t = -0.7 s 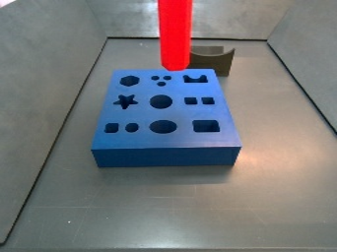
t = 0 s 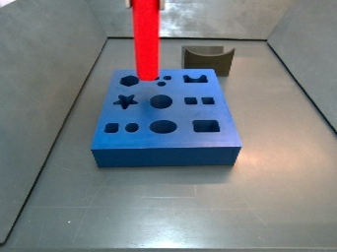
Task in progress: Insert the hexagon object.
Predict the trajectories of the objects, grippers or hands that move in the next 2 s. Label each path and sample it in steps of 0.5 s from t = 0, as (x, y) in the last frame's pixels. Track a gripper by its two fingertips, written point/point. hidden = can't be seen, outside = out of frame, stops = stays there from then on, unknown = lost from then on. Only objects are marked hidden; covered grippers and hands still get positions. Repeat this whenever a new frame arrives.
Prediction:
red hexagonal peg: (146, 33) (129, 35) (124, 40) (121, 43) (124, 43)
robot gripper: (130, 7)/(161, 9) (110, 9)/(141, 12) (108, 16)/(134, 20) (106, 21)/(130, 27) (110, 20)/(132, 26)

